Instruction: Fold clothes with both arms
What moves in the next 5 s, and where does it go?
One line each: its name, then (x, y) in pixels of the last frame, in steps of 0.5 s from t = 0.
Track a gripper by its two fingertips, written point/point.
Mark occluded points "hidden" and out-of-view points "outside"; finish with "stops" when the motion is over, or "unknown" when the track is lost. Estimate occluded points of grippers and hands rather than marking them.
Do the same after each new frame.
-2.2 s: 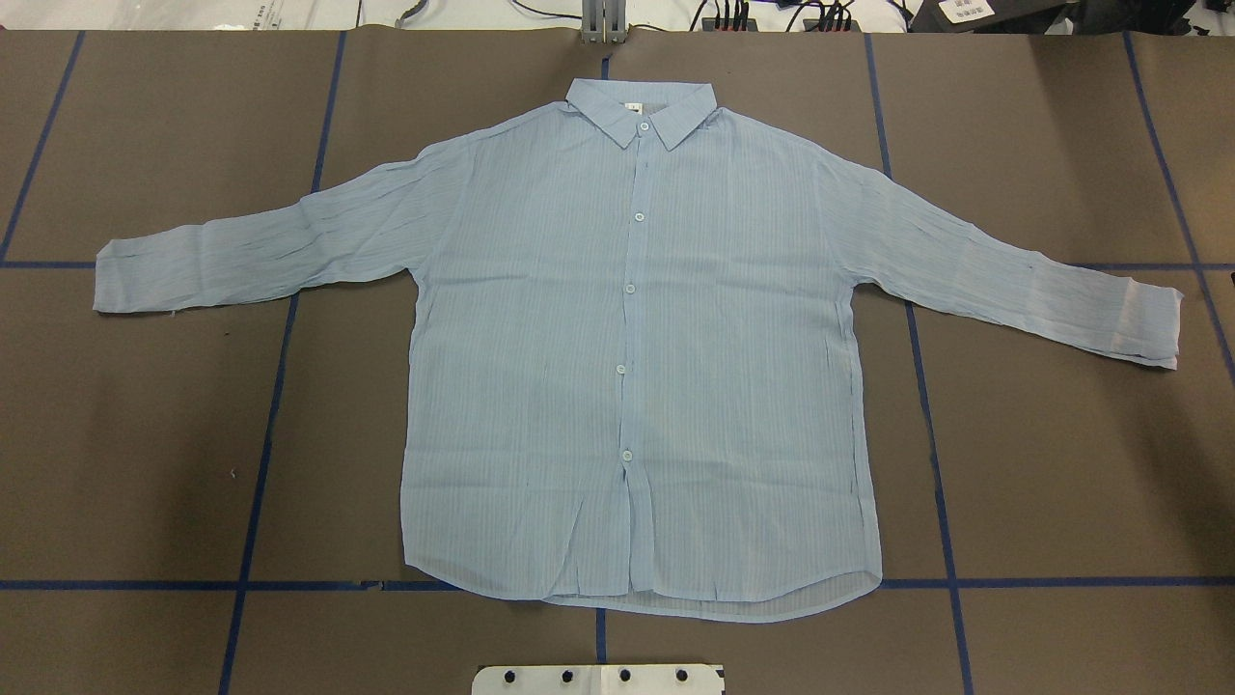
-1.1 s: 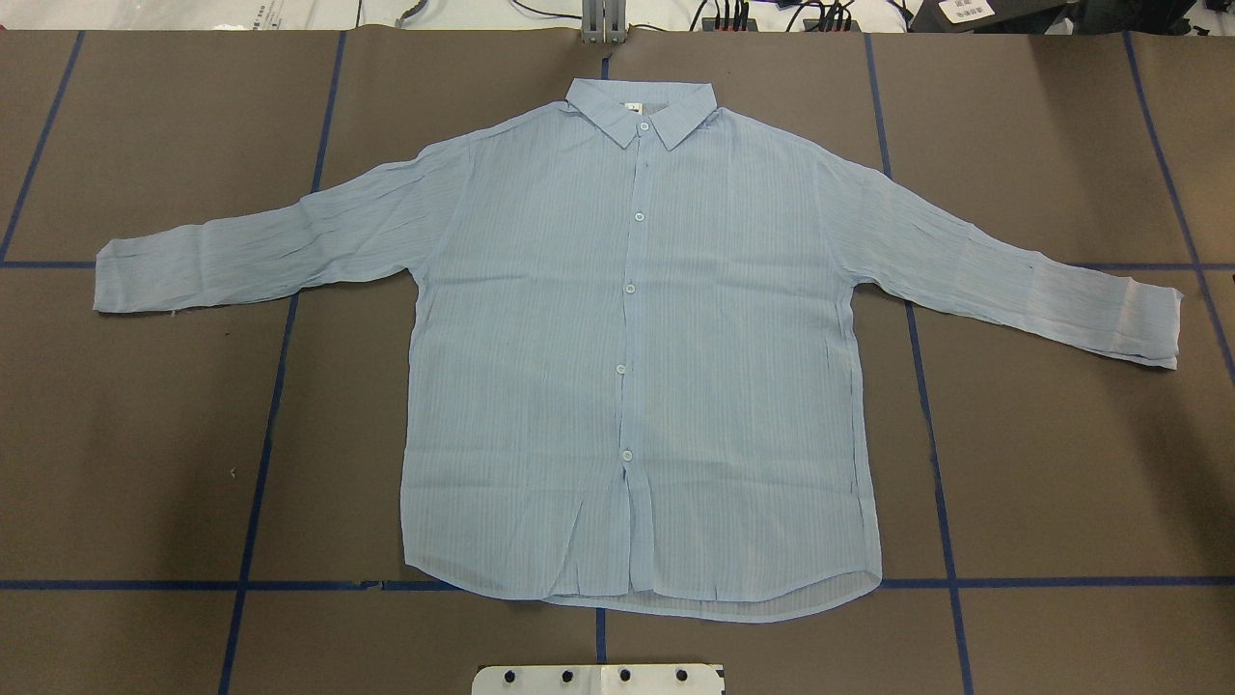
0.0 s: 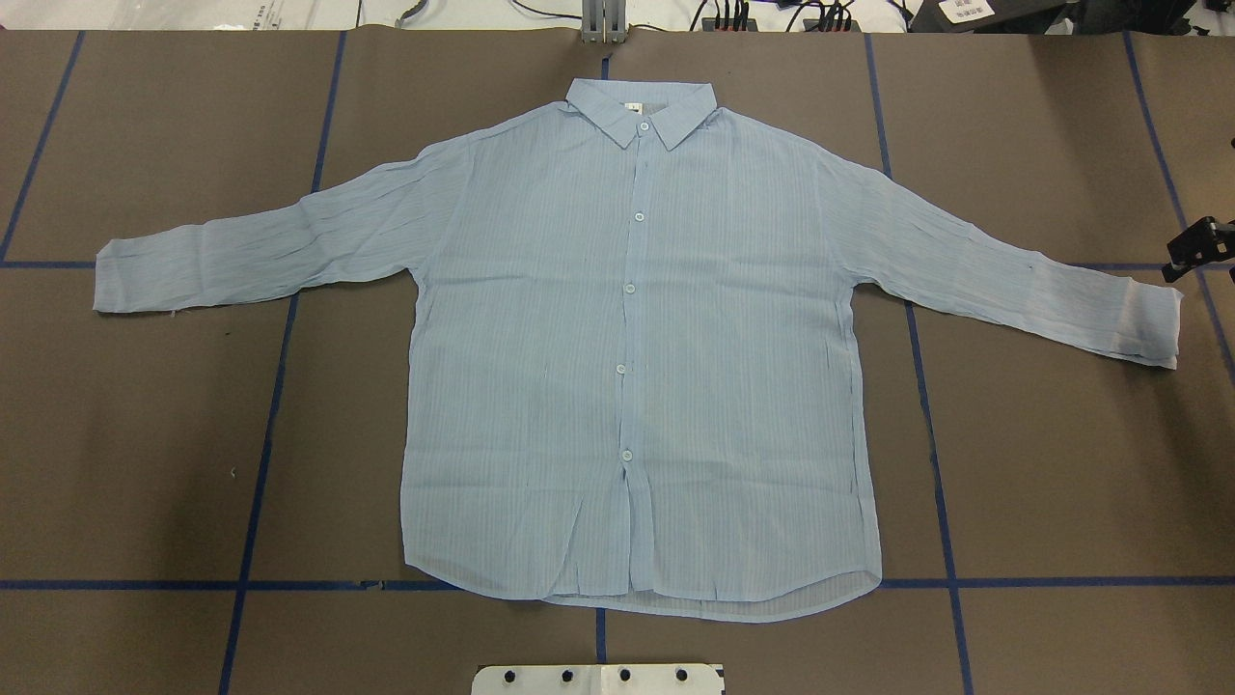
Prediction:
light blue button-up shirt: (637, 340) (637, 340) (637, 340) (637, 340) (637, 340) (637, 340) (637, 340) (637, 340) (629, 341) (620, 342) (611, 343)
robot's right gripper: (1168, 277)/(1231, 278) (1152, 289)/(1215, 290) (1145, 295)/(1207, 297) (1143, 293)/(1199, 298) (1140, 292)/(1195, 298) (1138, 289)/(1190, 297) (1155, 294)/(1166, 296) (1153, 290)/(1154, 290) (1129, 270)/(1129, 270) (1028, 245)/(1028, 245) (838, 194)/(838, 194)

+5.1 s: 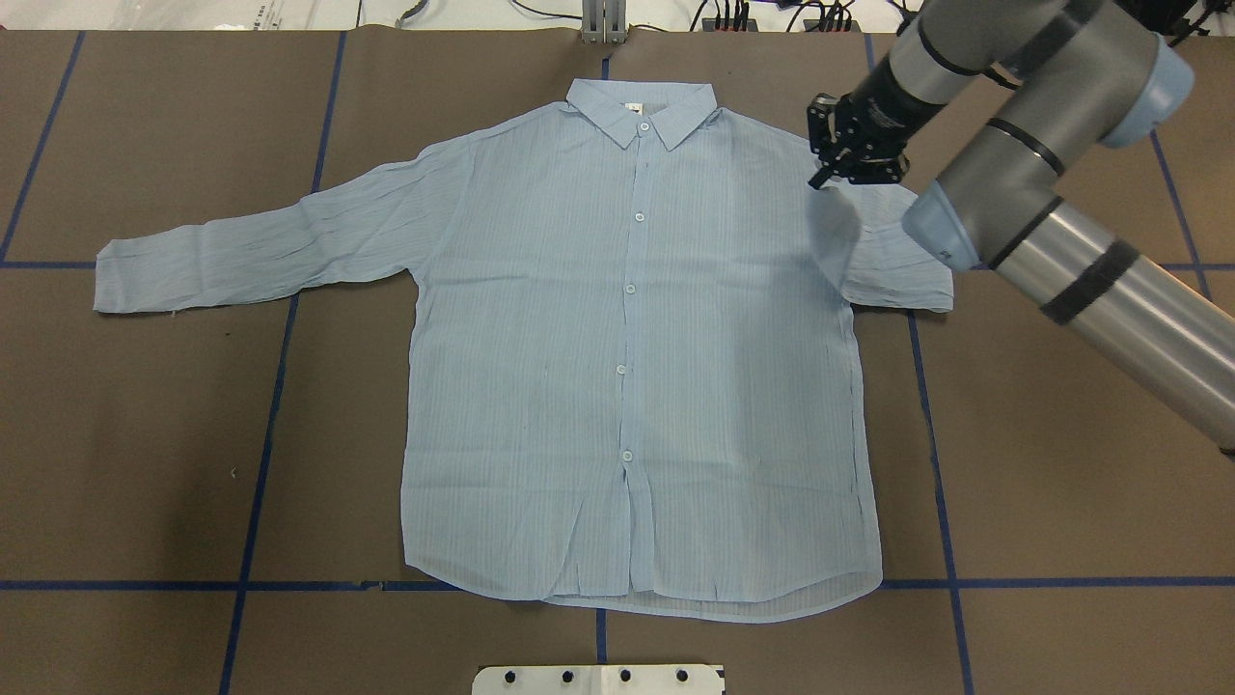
robot's left gripper: outside outside outside outside outside outside/(38, 263) (67, 297)/(124, 296) (76, 301)/(127, 302) (84, 306)/(128, 306) (91, 308)/(126, 308) (112, 307)/(113, 307)
robot's right gripper: (811, 185)/(812, 185) (626, 145)/(626, 146) (561, 160)/(561, 161) (513, 168)/(538, 200) (481, 145)/(526, 205) (524, 143)/(570, 204) (567, 146)/(614, 205) (574, 150)/(621, 208) stops

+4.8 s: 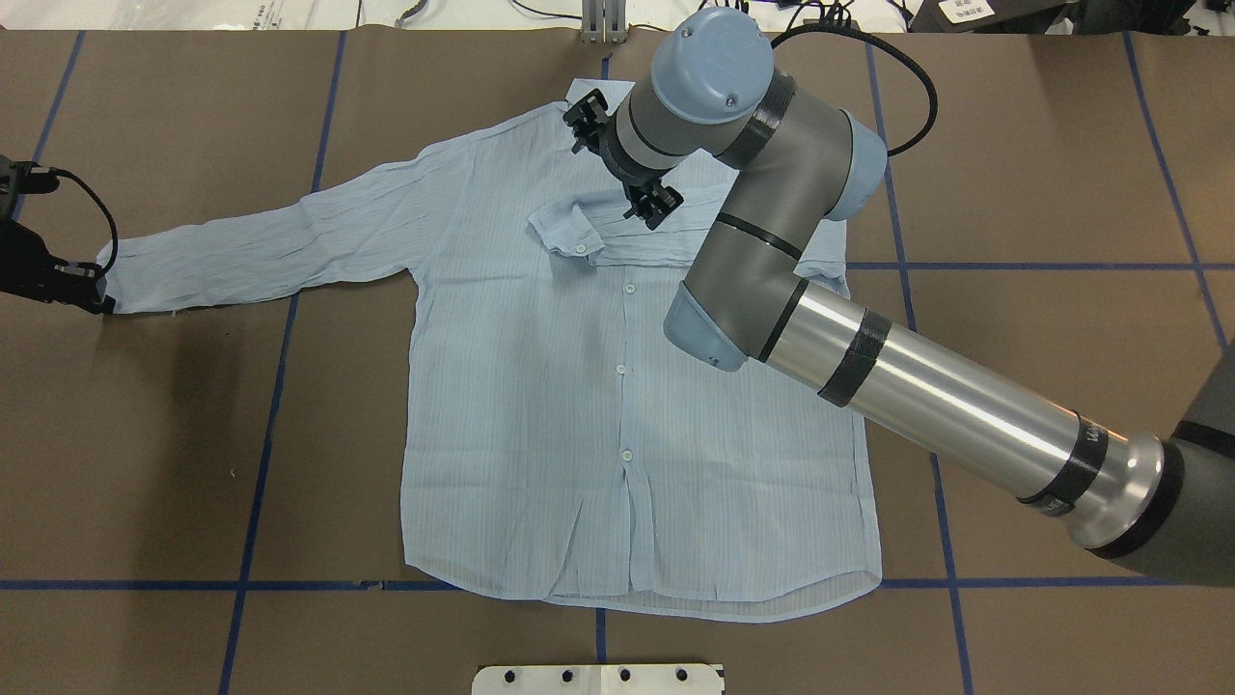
light blue button-up shirt: (594, 346) (606, 348) (618, 350) (630, 355) stops
robot's left gripper: (102, 309)/(117, 309) (140, 282)/(141, 282) (282, 195)/(282, 195) (522, 185)/(522, 185) (668, 182)/(668, 182) (715, 208)/(732, 196) (685, 231)/(731, 201) (610, 253)/(655, 230) (592, 247)/(636, 224) (578, 250)/(622, 227) (563, 256)/(607, 233)
robot's right gripper: (581, 152)/(628, 211) (589, 146)/(636, 205) (676, 148)/(726, 200) (777, 153)/(833, 194) (806, 161)/(863, 198) (812, 166)/(869, 203) (825, 207)/(882, 242) (832, 343)/(891, 384) (824, 476)/(879, 524) (843, 542)/(899, 589) (855, 554)/(905, 595)

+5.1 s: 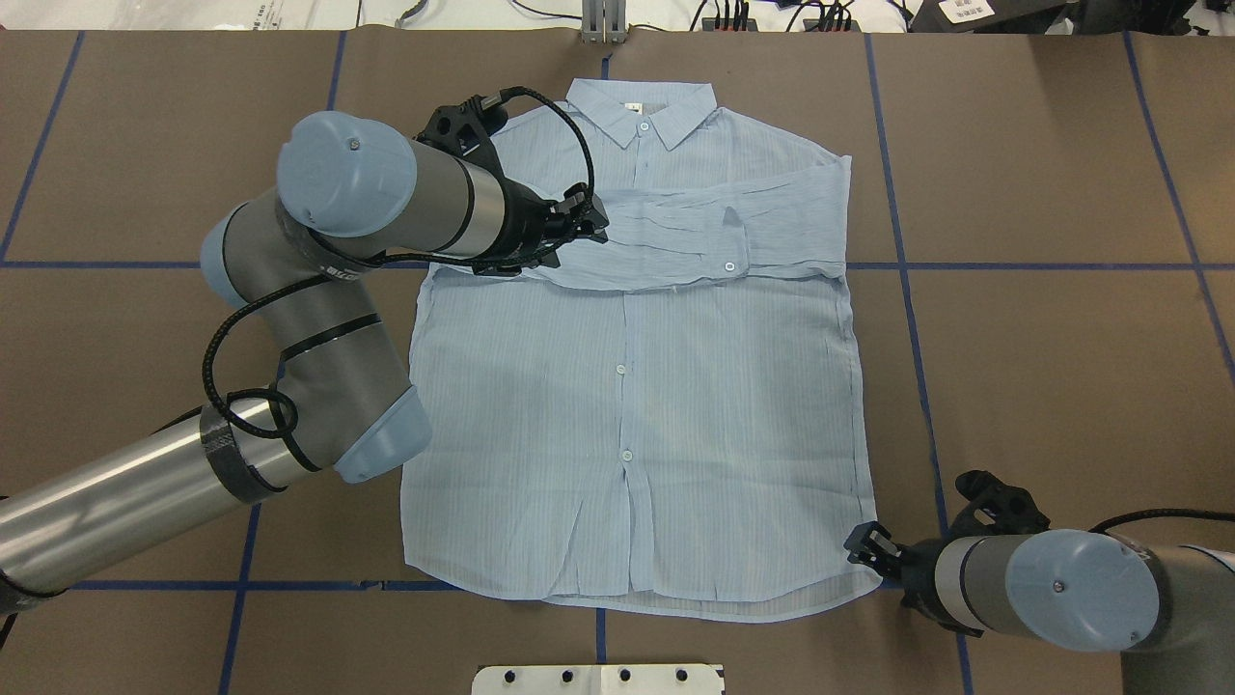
robot's left gripper: (560, 257)/(603, 234) (550, 262)/(593, 239) (539, 268)/(582, 245) (458, 407)/(506, 387) (384, 556)/(430, 535) (391, 594)/(430, 576) (407, 580)/(439, 565) (409, 566)/(437, 553) (427, 558)/(433, 555) (408, 550)/(408, 550) (401, 563)/(401, 563)
robot's right gripper: (854, 555)/(904, 595) (861, 564)/(890, 587) (872, 573)/(872, 573) (878, 574)/(878, 575) (891, 576)/(892, 576) (895, 571)/(895, 572) (898, 568)/(899, 568) (899, 567)/(899, 567) (899, 567)/(899, 567) (899, 571)/(899, 571) (916, 570)/(917, 570)

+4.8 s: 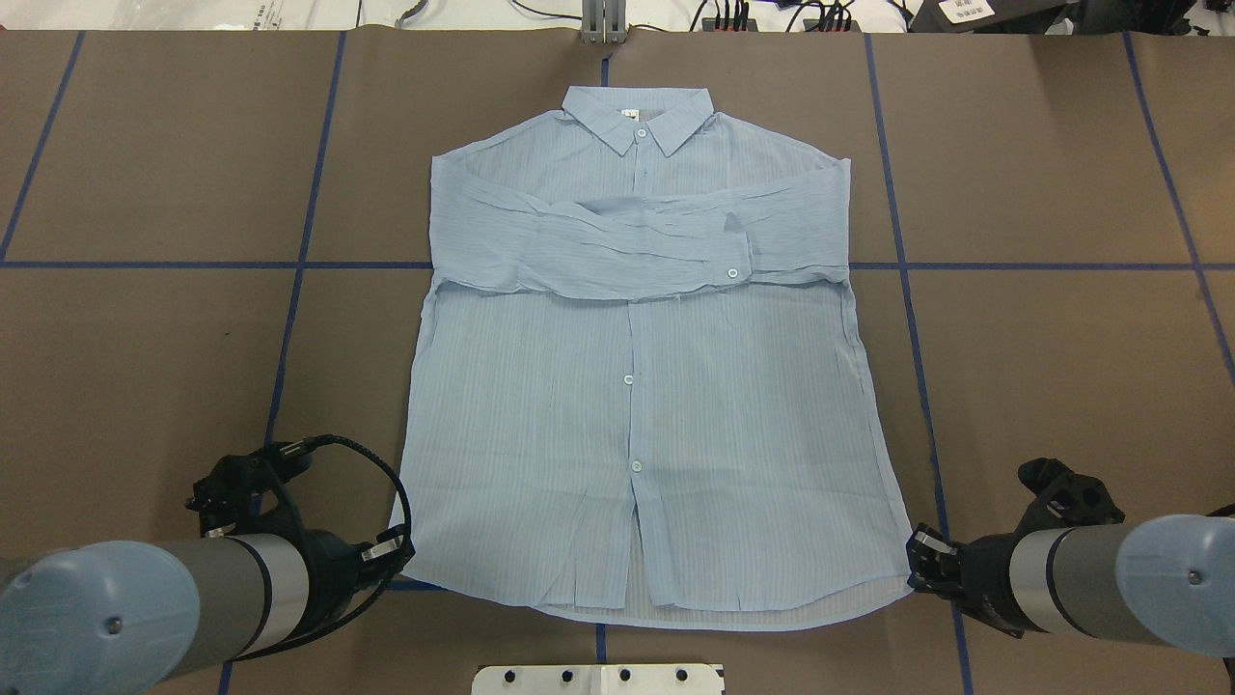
light blue button-up shirt: (645, 369) (644, 366) (643, 318) (641, 277) (640, 253) (641, 245) stops
robot's left gripper: (398, 561)/(398, 561) (415, 488)/(415, 488) (413, 316)/(413, 316) (409, 246)/(409, 246) (427, 201)/(427, 201) (439, 185)/(439, 185) (448, 176)/(448, 176) (440, 165)/(440, 165) (426, 153)/(426, 153) (426, 153)/(427, 153) (422, 152)/(433, 145)
robot's right gripper: (914, 578)/(914, 578) (922, 516)/(922, 517) (911, 399)/(911, 399) (874, 283)/(875, 284) (860, 200)/(860, 200) (859, 169)/(860, 169) (856, 168)/(856, 168) (851, 165)/(851, 166) (848, 163)/(849, 163) (848, 163)/(850, 164) (825, 140)/(860, 169)

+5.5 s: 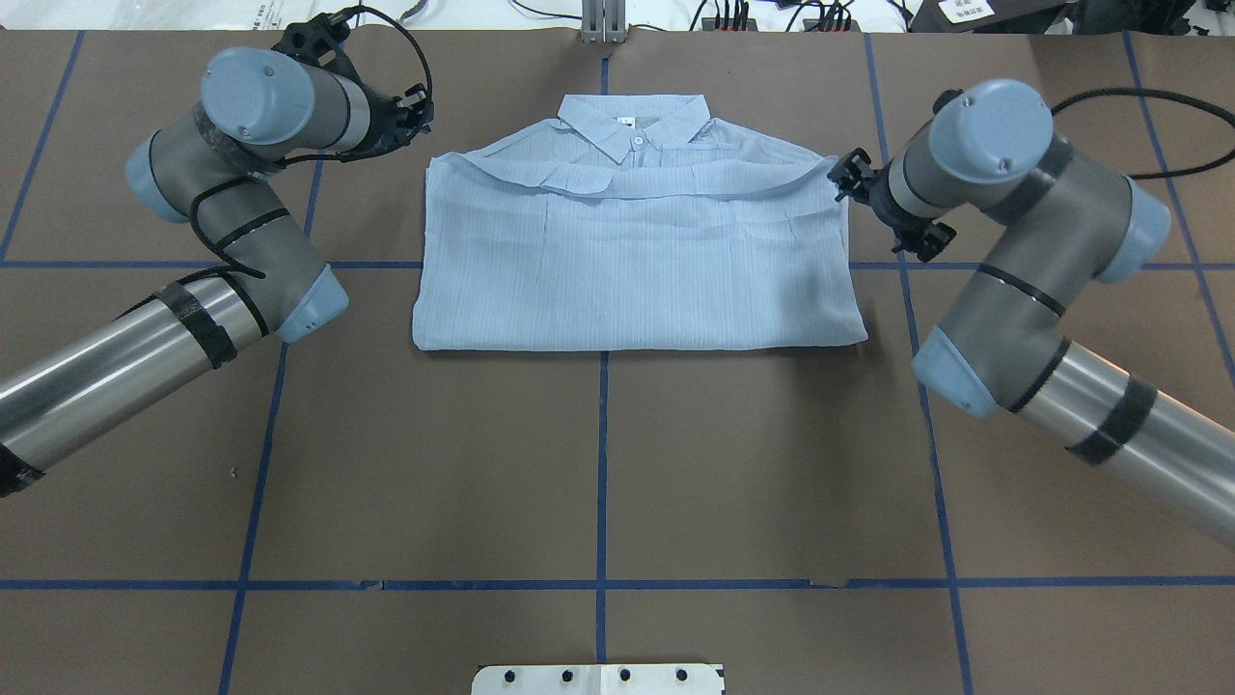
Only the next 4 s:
light blue button-up shirt: (637, 237) (637, 237) (637, 237) (637, 237) (646, 254) (699, 355) (752, 456) stops
robot's left gripper: (409, 139)/(427, 128) (404, 141)/(422, 130) (403, 141)/(422, 130) (393, 147)/(411, 136) (391, 147)/(409, 137) (393, 152)/(412, 140) (414, 208)/(435, 193) (452, 335)/(480, 311) (483, 411)/(516, 383)
robot's right gripper: (840, 197)/(892, 242) (826, 292)/(875, 342) (827, 318)/(871, 362) (841, 334)/(846, 338) (856, 349)/(856, 349) (870, 560)/(870, 561) outside (857, 585)/(924, 643) (856, 350)/(914, 409)

